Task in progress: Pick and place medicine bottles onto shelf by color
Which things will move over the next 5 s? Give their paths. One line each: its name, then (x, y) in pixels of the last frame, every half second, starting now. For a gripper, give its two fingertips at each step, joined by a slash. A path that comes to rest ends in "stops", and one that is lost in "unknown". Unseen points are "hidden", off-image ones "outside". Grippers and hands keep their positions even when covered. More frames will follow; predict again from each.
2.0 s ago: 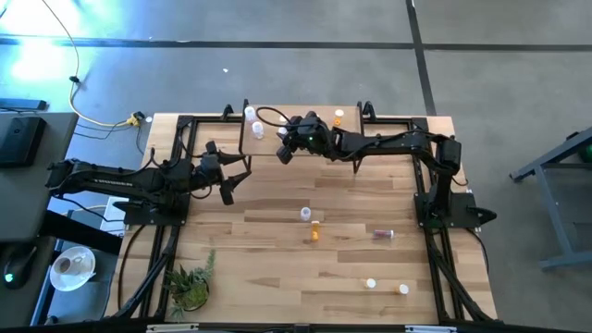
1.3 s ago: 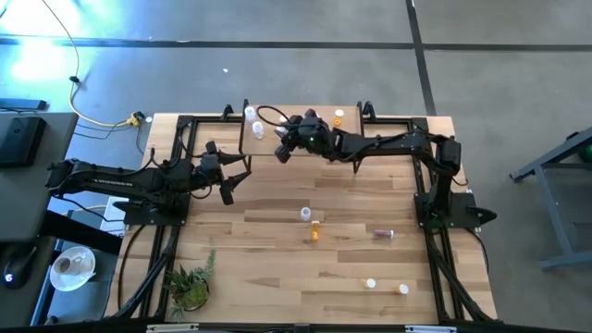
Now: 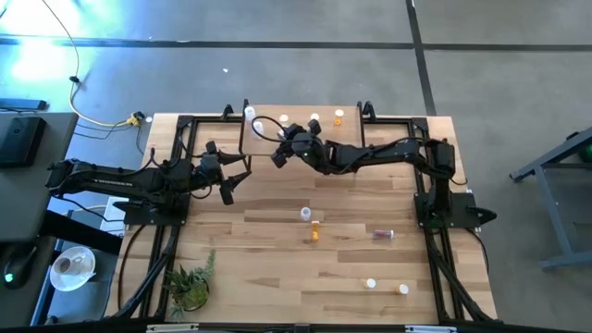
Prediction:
robot's right gripper: (278, 133)/(283, 129) (278, 133)/(283, 129) (278, 134)/(284, 129) (277, 134)/(284, 128) (271, 134)/(278, 127) (272, 130)/(279, 123) (265, 129)/(271, 121) (265, 101)/(272, 92) (265, 110)/(270, 101) (262, 125)/(267, 117) (263, 124)/(268, 116)

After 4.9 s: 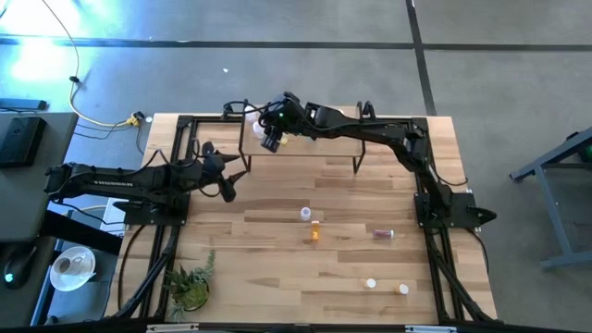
robot's left gripper: (240, 157)/(247, 170) (239, 135)/(248, 148) (249, 122)/(260, 132) (253, 122)/(265, 130) (248, 120)/(260, 127) (244, 121)/(257, 127) (241, 123)/(254, 128) (239, 122)/(253, 128) (239, 123)/(253, 130) (242, 126)/(254, 135) (259, 157)/(262, 171)
robot's right gripper: (263, 125)/(267, 117) (266, 101)/(271, 91) (279, 89)/(285, 79) (282, 92)/(288, 82) (283, 91)/(289, 82) (283, 91)/(289, 82) (283, 91)/(289, 82) (284, 92)/(290, 83) (285, 97)/(291, 88) (299, 98)/(305, 89) (318, 122)/(322, 112)

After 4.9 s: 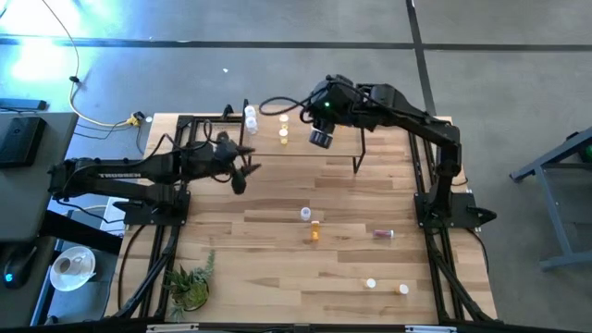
robot's left gripper: (255, 149)/(261, 162) (262, 173)/(262, 187) (261, 178)/(260, 193) (261, 178)/(261, 192) (261, 178)/(260, 193) (261, 179)/(261, 192) (260, 176)/(261, 189) stops
robot's right gripper: (313, 116)/(317, 105) (330, 142)/(333, 132) (343, 153)/(346, 143) (362, 183)/(367, 174) (378, 215)/(383, 206) (385, 245)/(389, 236) (397, 265)/(401, 255) (409, 283)/(410, 272) (405, 291)/(406, 280) (402, 299)/(403, 288) (403, 292)/(405, 281)

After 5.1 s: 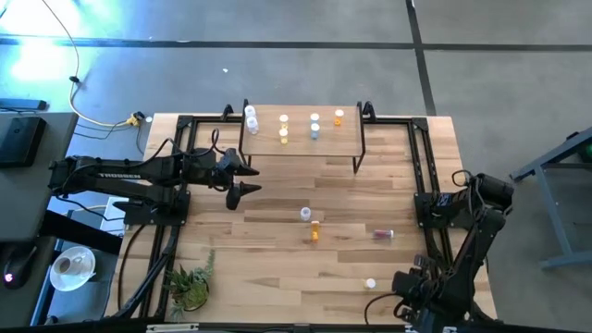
yellow pill bottle with white cap: (369, 283) (369, 283) (369, 283) (369, 283) (369, 283) (368, 282) (362, 279) (357, 276) (354, 275) stops
robot's right gripper: (404, 292)/(406, 281) (404, 292)/(407, 281) (402, 292)/(405, 282) (402, 291)/(405, 283) (402, 290)/(405, 283) (400, 297)/(403, 290) (388, 289)/(391, 282) (372, 273)/(374, 265) (360, 242)/(363, 235) (341, 199)/(343, 192) (346, 161)/(348, 153)

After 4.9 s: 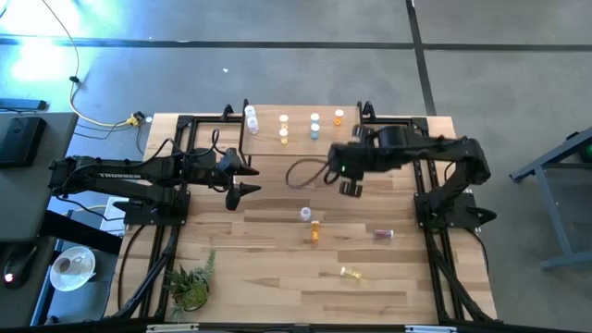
robot's right gripper: (343, 167)/(345, 159) (352, 136)/(354, 129) (346, 131)/(348, 125) (339, 133)/(341, 128) (341, 131)/(343, 126) stops

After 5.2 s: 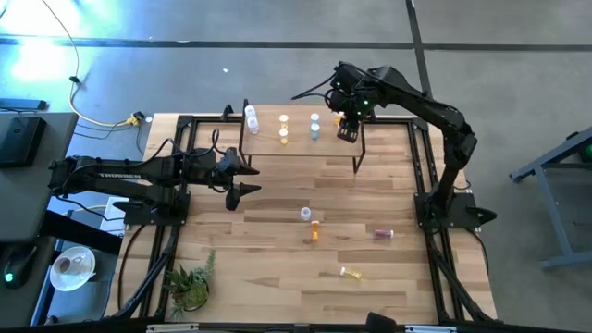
white medicine bottle: (305, 215) (305, 215) (305, 215) (305, 215) (305, 215) (306, 215) (307, 215) (307, 214) (302, 210) (289, 198) (270, 175)
robot's left gripper: (259, 174)/(261, 187) (259, 174)/(261, 187) (261, 172)/(262, 185) (270, 175)/(271, 190) (287, 197)/(285, 213) (299, 205)/(298, 219) (308, 208)/(307, 222) (309, 207)/(309, 218) (308, 208)/(308, 217) (295, 196)/(295, 205) (262, 158)/(265, 166)
robot's right gripper: (343, 129)/(346, 120) (351, 126)/(354, 117) (363, 144)/(367, 136) (348, 173)/(350, 164) (340, 183)/(342, 175) (341, 189)/(343, 180) stops

